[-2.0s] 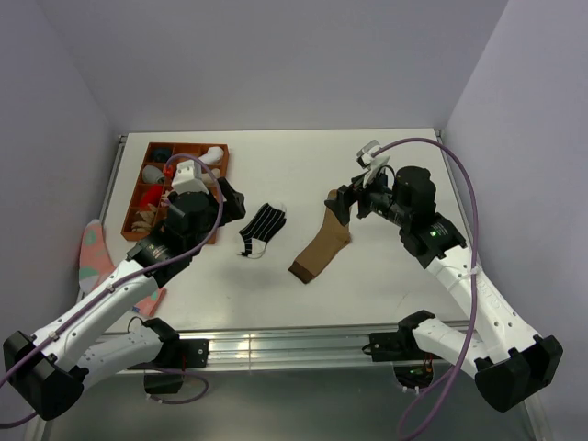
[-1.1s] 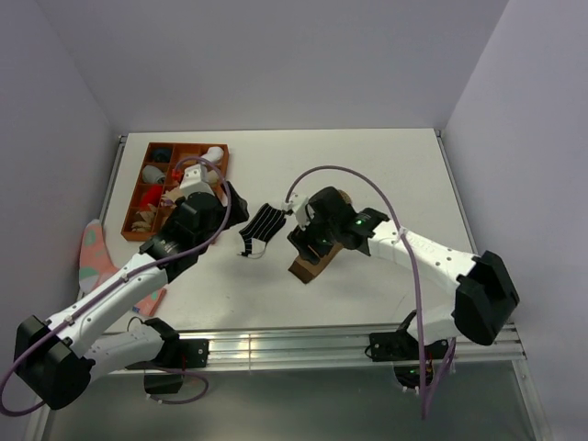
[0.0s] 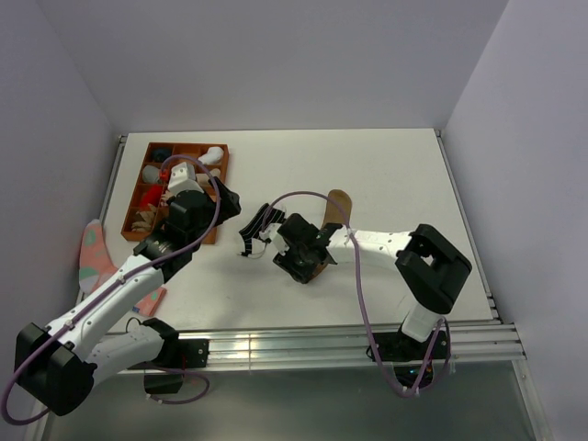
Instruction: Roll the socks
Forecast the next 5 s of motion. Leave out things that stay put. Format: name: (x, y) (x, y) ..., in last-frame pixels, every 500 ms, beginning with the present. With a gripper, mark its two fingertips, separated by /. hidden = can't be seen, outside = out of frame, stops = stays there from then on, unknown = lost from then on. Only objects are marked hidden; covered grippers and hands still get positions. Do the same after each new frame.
robot's left gripper: (208, 207)/(235, 195) (208, 206)/(235, 194) (211, 205)/(235, 195) (245, 210)/(258, 209) (286, 234)/(293, 239) (305, 262)/(312, 272) (306, 266)/(315, 276) (306, 267)/(315, 278) (311, 266)/(320, 276) (312, 264)/(321, 275) (320, 263)/(326, 271)
robot's right gripper: (295, 279)/(301, 269) (296, 276)/(300, 270) (304, 275)/(305, 273) (312, 269)/(313, 268) (319, 273)/(319, 273) stops

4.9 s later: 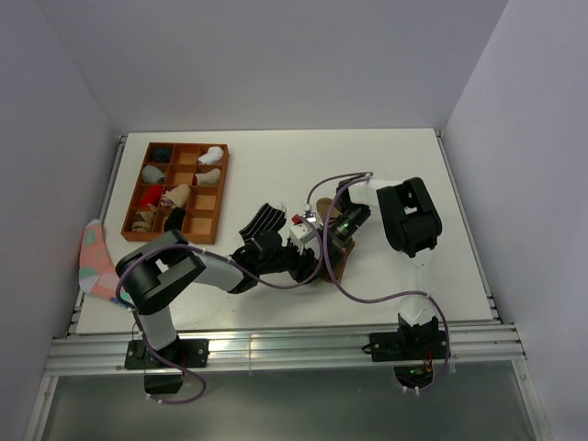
brown sock: (334, 242) (334, 242) (335, 243) (337, 240) (338, 236) (343, 233) (347, 231) (349, 231) (350, 231) (344, 230) (331, 226)
robot's left gripper: (319, 262)/(326, 272) (324, 270)/(324, 270) (325, 272)/(325, 272) (328, 270)/(328, 270) (333, 265)/(333, 265) (343, 261)/(343, 261) (348, 260)/(348, 260) stops
robot's right gripper: (323, 274)/(323, 274) (325, 274)/(325, 274) (324, 265)/(327, 262) (334, 251)/(341, 248) (355, 238)/(361, 235) (356, 244)/(359, 239) (359, 254)/(362, 246) (360, 274)/(361, 266) (361, 276)/(361, 264) (361, 277)/(360, 263) (358, 267)/(358, 265)

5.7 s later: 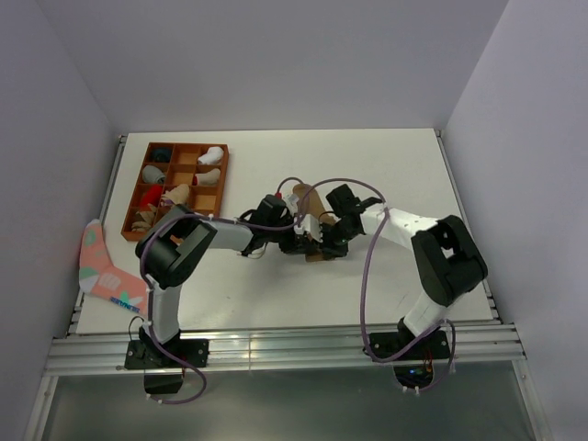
brown sock: (314, 221) (306, 226) (310, 234) stops
robot's left gripper: (314, 250)/(314, 250) (303, 254)/(304, 253) (290, 250)/(297, 251) (299, 250)/(307, 255) (306, 251)/(315, 259) (308, 255)/(316, 263) (313, 261)/(314, 261) (316, 259)/(316, 259) (316, 258)/(316, 258) (314, 262)/(314, 262) (313, 264)/(313, 264)
robot's right gripper: (325, 257)/(325, 256) (316, 262)/(316, 261) (321, 269)/(321, 268) (321, 267)/(321, 266) (321, 267)/(322, 266) (322, 266)/(322, 266) (322, 267)/(322, 266) (327, 252)/(330, 250) (345, 245)/(349, 237) (328, 268)/(328, 253) (321, 278)/(320, 262)

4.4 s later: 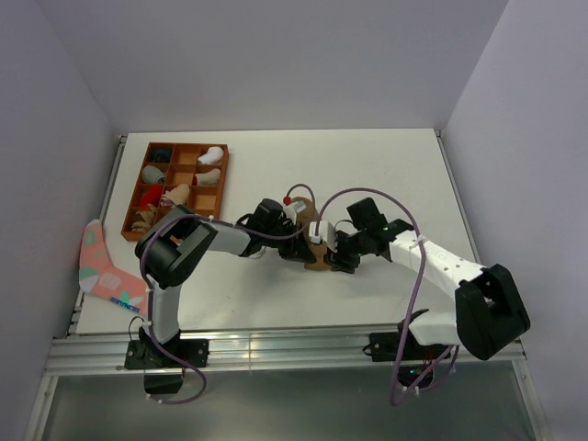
brown sock: (314, 234) (313, 235) (313, 235) (314, 238) (315, 242) (316, 246) (319, 246) (321, 247) (323, 247) (329, 246) (331, 247)
robot's left gripper: (314, 261)/(314, 261) (313, 263)/(313, 263) (312, 264)/(312, 264) (306, 265)/(310, 263) (299, 259)/(303, 257) (295, 259)/(302, 260) (309, 252)/(317, 257) (315, 262)/(322, 269) (323, 266)/(323, 266) (328, 265)/(328, 265) (330, 264)/(330, 264)
robot's right gripper: (331, 269)/(332, 254) (321, 277)/(319, 262) (321, 273)/(320, 264) (319, 272)/(319, 267) (320, 271)/(320, 268) (324, 276)/(324, 274) (326, 274)/(327, 273) (327, 275)/(328, 274) (328, 275)/(330, 274) (331, 261)/(336, 256) (353, 248)/(360, 243)

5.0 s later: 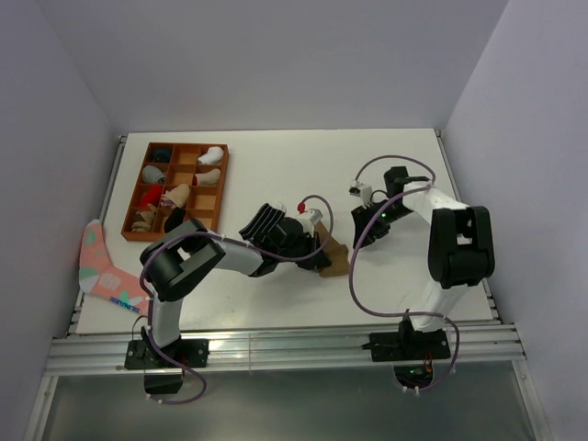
robot's left gripper: (330, 264)/(330, 264) (330, 264)/(330, 264) (328, 270)/(328, 270) (327, 271)/(327, 271) (325, 272)/(326, 272) (315, 266)/(318, 266) (304, 260)/(309, 260) (294, 264)/(299, 265) (313, 250)/(321, 257) (317, 262)/(324, 269) (325, 268)/(325, 268)
robot's right gripper: (353, 248)/(361, 243) (351, 263)/(355, 252) (339, 275)/(341, 258) (334, 285)/(334, 268) (332, 280)/(332, 274) (325, 279)/(325, 275) (330, 280)/(330, 277) stops

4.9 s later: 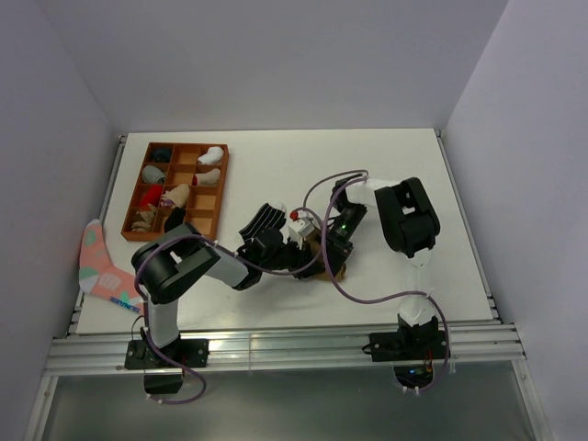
robot's left gripper: (323, 267)/(324, 269) (327, 267)/(327, 267) (327, 267)/(327, 267) (325, 266)/(325, 266) (325, 266)/(325, 266) (325, 267)/(325, 267) (325, 267)/(325, 267) (321, 266)/(322, 266) (315, 264)/(318, 263) (305, 258)/(310, 257) (292, 265)/(298, 265)
robot's right gripper: (331, 276)/(332, 275) (331, 266)/(334, 262) (345, 257)/(349, 249) (347, 267)/(349, 254) (338, 282)/(337, 266) (336, 280)/(335, 264) (337, 275)/(336, 261) (333, 273)/(332, 268) (329, 278)/(329, 274) stops

